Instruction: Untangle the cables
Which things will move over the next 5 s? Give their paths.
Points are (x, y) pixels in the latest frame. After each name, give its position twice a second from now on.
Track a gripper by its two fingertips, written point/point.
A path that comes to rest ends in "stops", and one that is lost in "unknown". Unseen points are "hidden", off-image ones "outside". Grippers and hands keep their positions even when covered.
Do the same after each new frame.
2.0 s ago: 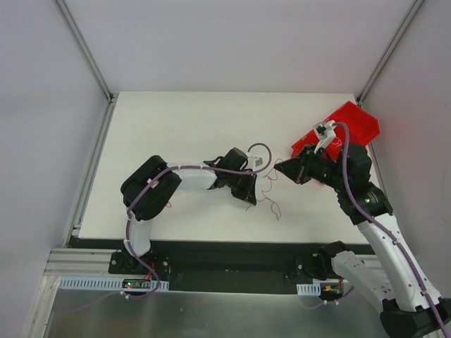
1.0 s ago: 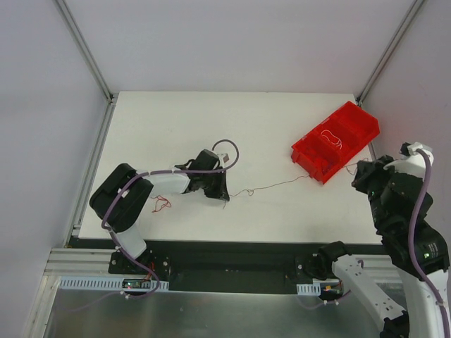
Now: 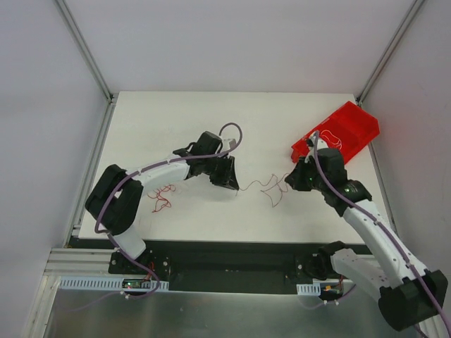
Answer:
thin red cable: (271, 187) (289, 195) (294, 196) (286, 194) (279, 197) (272, 202) (272, 202) (273, 202) (273, 201) (287, 200) hidden
robot's left gripper: (235, 187)/(238, 188) (224, 185)/(236, 185) (231, 171)/(241, 172) (229, 174)/(239, 176) (229, 175)/(239, 177) stops
robot's right gripper: (286, 178)/(286, 178) (274, 181)/(275, 182) (282, 181)/(301, 184) (276, 180)/(296, 180) (258, 193)/(277, 188) (264, 197)/(277, 193) (267, 187)/(282, 183) (263, 187)/(283, 182) (266, 208)/(282, 199) (277, 198)/(277, 198) (311, 125)/(311, 125)

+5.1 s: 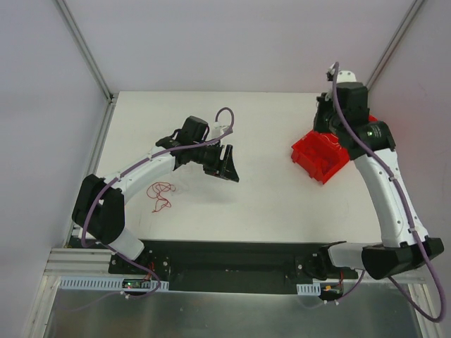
thin white cable: (180, 176) (180, 176) (180, 176) (180, 176) (180, 176) (180, 176) (180, 176) (181, 176) (181, 177) (181, 178) (199, 178)
robot's left gripper: (230, 177)/(239, 179) (230, 176)/(238, 178) (227, 174)/(236, 175) (225, 173)/(236, 174) (224, 173)/(236, 174) (209, 156)/(223, 160) (158, 172)/(179, 166) (149, 194)/(164, 182) (155, 192)/(166, 182) (152, 184)/(167, 172) (182, 170)/(192, 167)
robot's right gripper: (317, 119)/(317, 119) (355, 89)/(355, 89) (363, 90)/(363, 90) (353, 113)/(353, 113) (355, 116)/(355, 116) (350, 115)/(359, 122) (349, 116)/(365, 127) (217, 158)/(229, 157) (180, 177)/(189, 174) (182, 183)/(184, 182) (209, 174)/(209, 174)

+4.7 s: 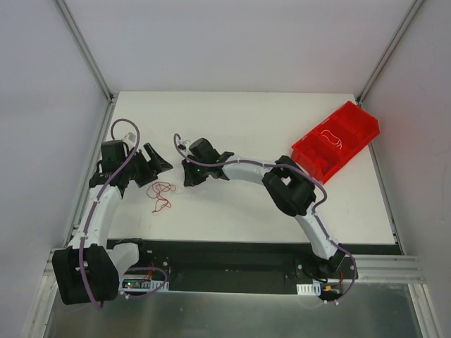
thin white cable: (183, 179) (210, 178) (228, 178) (234, 178) (251, 161) (289, 130) (327, 129) (339, 132) (336, 137) stops
robot's left gripper: (158, 175)/(172, 166) (194, 165)/(203, 165) (215, 168)/(224, 174) (223, 166)/(235, 171) (214, 170)/(229, 170) (192, 144)/(211, 144) (196, 149)/(214, 150) (195, 150)/(212, 151) (188, 150)/(206, 148) (146, 181)/(169, 171) (155, 205)/(171, 196)
robot's right gripper: (186, 184)/(186, 184) (222, 164)/(222, 164) (234, 176)/(234, 176) (238, 176)/(238, 176) (260, 152)/(260, 152) (305, 113)/(305, 113) (339, 113)/(339, 113) (341, 122)/(341, 122) (340, 131)/(341, 132) (334, 136)/(346, 143) (254, 171)/(267, 169)

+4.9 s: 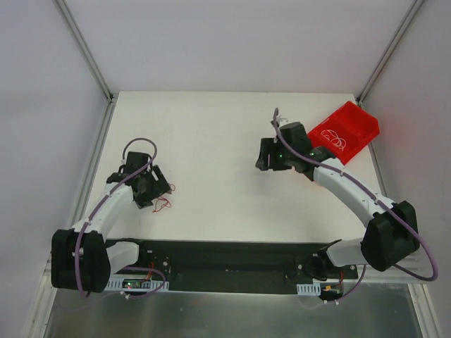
thin red cable: (161, 195) (174, 199) (186, 202) (198, 206) (204, 195) (200, 179) (190, 175) (183, 179) (210, 181) (221, 183) (223, 181)
robot's left gripper: (152, 202)/(170, 192) (203, 202)/(216, 198) (186, 187)/(199, 182) (183, 205)/(192, 201) (185, 205)/(186, 205) (164, 177)/(165, 176) (145, 177)/(146, 177) (177, 172)/(178, 172) (189, 167)/(189, 167) (213, 164)/(219, 162) (180, 166)/(196, 163)
robot's right gripper: (258, 164)/(272, 163) (259, 183)/(274, 180) (237, 196)/(248, 192) (216, 205)/(225, 202) (225, 199)/(225, 199) (267, 172)/(267, 172) (301, 176)/(301, 176) (272, 181)/(287, 177) (268, 170)/(283, 168) (244, 170)/(260, 170) (227, 179)/(245, 179)

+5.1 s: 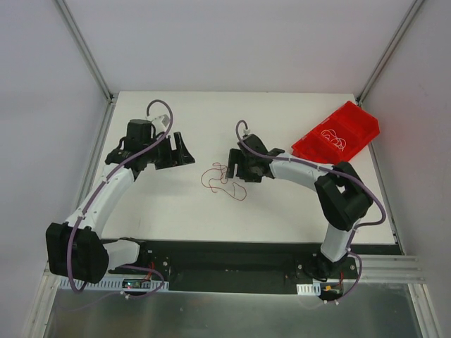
thin red cable: (223, 181) (223, 181) (223, 181) (228, 185) (240, 197) (244, 204) (247, 200) (279, 152) (335, 116) (370, 115) hidden
robot's left gripper: (178, 163)/(194, 160) (177, 165)/(192, 162) (179, 168)/(193, 165) (180, 167)/(193, 165) (180, 167)/(194, 165) (181, 167)/(195, 165) (181, 167)/(195, 165) (183, 167)/(196, 165) (185, 169)/(198, 166) stops
robot's right gripper: (227, 177)/(245, 180) (223, 179)/(235, 183) (223, 171)/(229, 172) (230, 172)/(230, 172) (244, 197)/(247, 197) (246, 204)/(269, 199) (253, 198)/(254, 198) (285, 153)/(285, 153) (359, 111)/(359, 111) (383, 104)/(383, 104) (361, 117)/(361, 117)

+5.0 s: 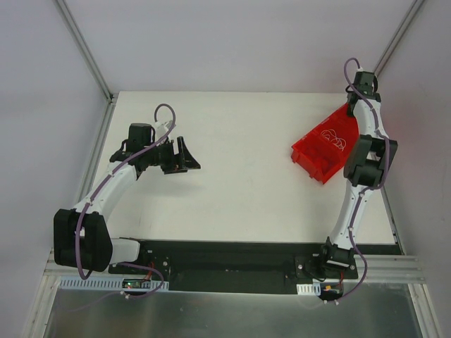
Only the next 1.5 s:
robot's left gripper: (188, 168)/(200, 165) (187, 170)/(200, 167) (186, 168)/(200, 165) (202, 175)/(216, 181)
robot's right gripper: (360, 117)/(360, 117) (356, 119)/(361, 121) (359, 108)/(377, 117) (284, 168)/(306, 169)

